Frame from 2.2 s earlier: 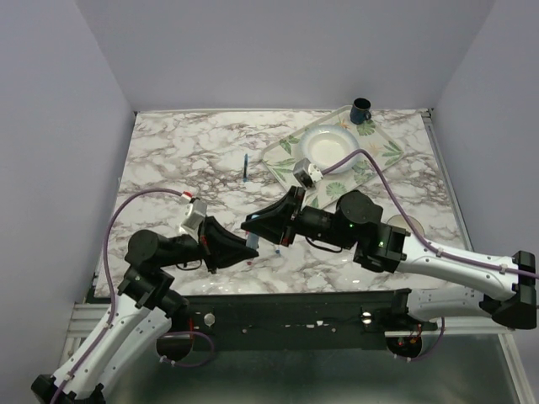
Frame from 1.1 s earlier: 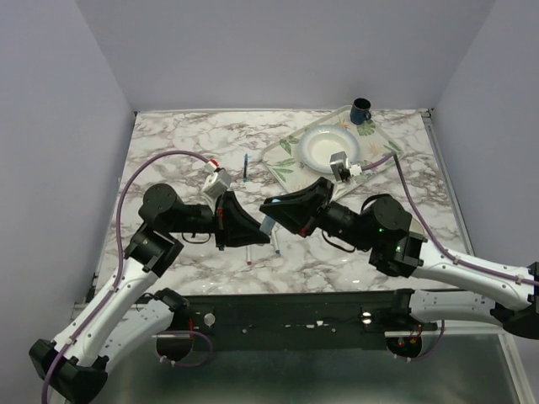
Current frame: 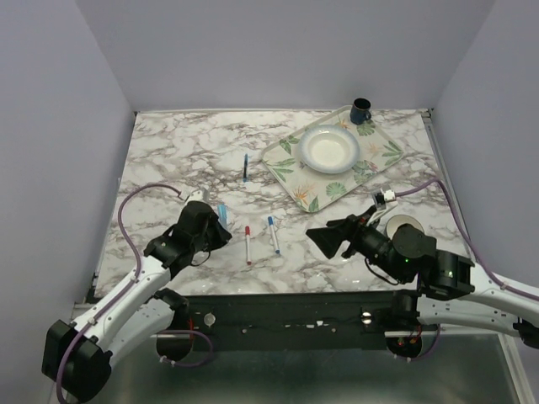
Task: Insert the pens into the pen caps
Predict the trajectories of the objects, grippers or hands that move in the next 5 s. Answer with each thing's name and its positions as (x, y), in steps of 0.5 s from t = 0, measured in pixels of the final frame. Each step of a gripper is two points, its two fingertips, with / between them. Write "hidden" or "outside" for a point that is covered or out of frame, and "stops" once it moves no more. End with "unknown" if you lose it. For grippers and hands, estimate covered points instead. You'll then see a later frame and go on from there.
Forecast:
light blue highlighter: (222, 220) (226, 235) (234, 241) stops
thin blue pen: (245, 167) (245, 167) (245, 167) hidden (245, 167) (245, 167) (247, 171) (250, 179) (268, 200) (264, 214) (264, 214)
robot's left gripper: (229, 235)/(229, 235) (232, 249)/(232, 249) (222, 248)/(239, 241) (222, 176)/(243, 174) (239, 150)/(254, 152) (240, 168)/(249, 169) (248, 169)/(248, 169) (251, 179)/(251, 179) (268, 202)/(268, 202) (265, 214)/(265, 214) (265, 214)/(265, 214)
robot's right gripper: (308, 229)/(326, 222) (308, 228)/(327, 221) (303, 230)/(322, 223) (297, 234)/(317, 227) (300, 236)/(319, 227) (303, 235)/(321, 226) (305, 233)/(322, 224) (305, 230)/(323, 223) (289, 209)/(307, 205) (259, 204)/(278, 201) (265, 196)/(265, 196)

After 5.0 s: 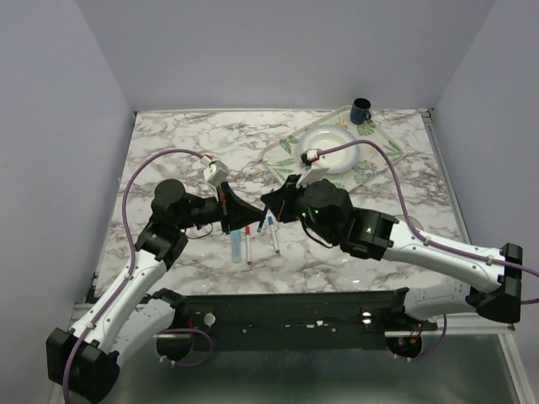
thin blue pen: (264, 214) (258, 210) (244, 203) (231, 196) (222, 192) (220, 191) (220, 191) (221, 192) (227, 195) (236, 209) (242, 218)
robot's left gripper: (265, 214)/(265, 214) (266, 214)/(267, 217) (266, 217)/(266, 217) (247, 202)/(247, 202) (226, 194)/(226, 194) (225, 194)/(225, 194) (226, 194)/(226, 194) (225, 193)/(225, 193) (227, 194)/(227, 194) (245, 215)/(245, 215) (249, 224)/(249, 224)
robot's right gripper: (265, 196)/(265, 196) (260, 196)/(260, 196) (253, 203)/(266, 199) (290, 220)/(302, 217) (313, 225)/(321, 226) (304, 226)/(312, 227) (302, 223)/(310, 225) (303, 222)/(309, 223) (305, 222)/(308, 223) (308, 226)/(310, 227) (299, 188)/(300, 188)

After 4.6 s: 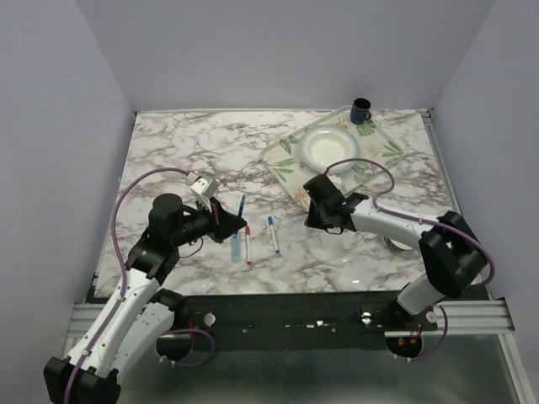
thin blue pen: (239, 216) (242, 219) (241, 219) (241, 219) (241, 219) (242, 219) (242, 219) (242, 219) (242, 220) (247, 226) (250, 222)
clear pen cap: hidden (293, 183) (260, 186) (248, 185) (244, 190) (246, 192) (246, 192) (246, 191) (246, 196) (252, 196) (258, 192)
robot's left gripper: (246, 220)/(246, 220) (249, 224)/(249, 224) (248, 223)/(248, 223) (248, 223)/(248, 223) (248, 223)/(248, 223) (248, 224)/(248, 224) (248, 224)/(248, 224) (248, 224)/(248, 224) (248, 225)/(248, 225) (253, 229)/(253, 229) (257, 226)/(257, 226)
robot's right gripper: (308, 223)/(310, 223) (293, 173)/(295, 174) (258, 178)/(260, 179) (245, 177)/(246, 177) (242, 183)/(244, 183) (243, 186)/(245, 186) (244, 186)/(245, 186) (244, 183)/(245, 183) (244, 191)/(246, 191) (250, 196)/(252, 196) (255, 194)/(257, 194)

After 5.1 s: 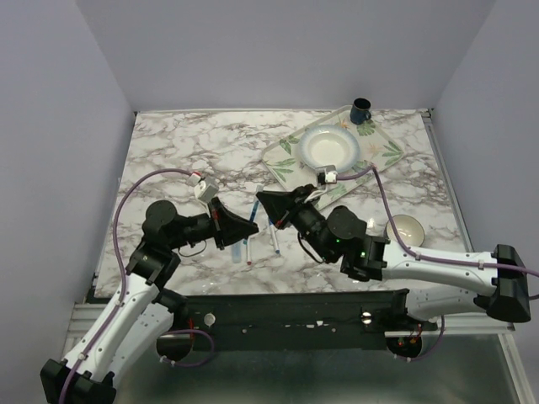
thin blue pen: (251, 221) (239, 207) (220, 200) (209, 198) (209, 199) (210, 199) (213, 199) (224, 206) (229, 211) stops
clear pen cap: (259, 191) (272, 193) (274, 206) (275, 210) hidden hidden hidden hidden (260, 157) (241, 164) (231, 169)
robot's left gripper: (257, 225)/(257, 225) (256, 207)/(256, 207) (235, 198)/(235, 198) (217, 199)/(217, 199) (216, 200)/(216, 200) (217, 199)/(217, 199) (219, 199)/(219, 199) (233, 209)/(233, 209) (236, 213)/(236, 213) stops
robot's right gripper: (258, 194)/(260, 194) (256, 214)/(259, 212) (277, 214)/(285, 212) (266, 207)/(274, 204) (266, 205)/(273, 202) (269, 209)/(275, 205) (273, 206)/(273, 206) (274, 183)/(274, 183) (266, 155)/(266, 155) (240, 165)/(240, 165) (229, 175)/(229, 175)

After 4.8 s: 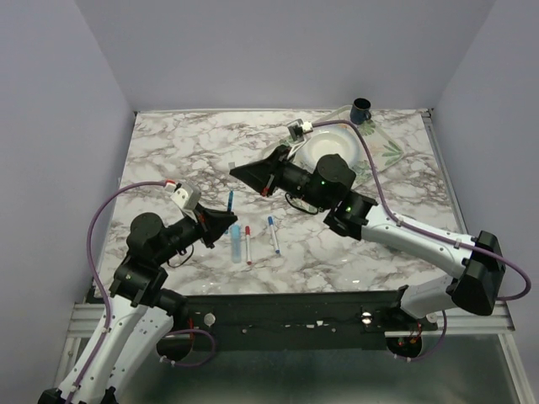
thin blue pen: (228, 212) (228, 213) (227, 213) (227, 214) (232, 215) (238, 211) (239, 208) (238, 217) (239, 227) (242, 226) (252, 216)
clear pen cap: (232, 167) (230, 171) (228, 174) (228, 180) (233, 184) (239, 180) (241, 180) hidden hidden hidden hidden
robot's left gripper: (236, 215)/(236, 215) (236, 215)/(236, 215) (235, 215)/(235, 215) (235, 215)/(235, 215) (237, 217)/(237, 217) (247, 210)/(247, 210) (247, 208)/(247, 208) (247, 218)/(247, 218) (248, 225)/(248, 225) (249, 227)/(249, 227) (261, 217)/(261, 217)
robot's right gripper: (233, 170)/(233, 170) (227, 178)/(227, 178) (229, 176)/(229, 176) (229, 183)/(229, 183) (231, 186)/(231, 186) (239, 181)/(239, 181) (242, 189)/(246, 185) (236, 191)/(250, 177) (229, 199)/(237, 189) (235, 200)/(235, 200) (249, 189)/(249, 189)

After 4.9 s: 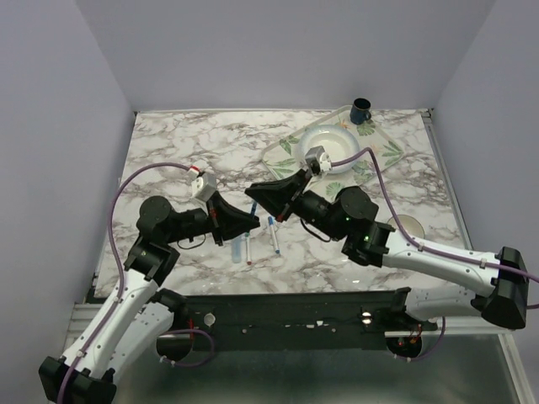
thin blue pen: (251, 218) (257, 205) (256, 203) (252, 207) (246, 200) (232, 197) (217, 221) (214, 242) (216, 246) stops
clear pen cap: hidden hidden hidden (259, 187) (252, 178) (233, 176) hidden hidden hidden (216, 229) (216, 229)
robot's left gripper: (259, 219)/(259, 219) (267, 207)/(267, 207) (263, 201)/(263, 201) (254, 210)/(254, 210) (257, 198)/(257, 198) (238, 196)/(238, 196) (215, 226)/(215, 226) (217, 243)/(217, 242) (205, 225)/(220, 219) (207, 189)/(228, 192) (213, 187)/(232, 198)
robot's right gripper: (247, 191)/(247, 191) (256, 180)/(256, 180) (253, 176)/(253, 176) (248, 186)/(248, 186) (247, 187)/(256, 184) (271, 211)/(289, 203) (296, 226)/(313, 219) (299, 227)/(317, 219) (297, 227)/(316, 219) (302, 220)/(326, 211) (314, 212)/(338, 208)

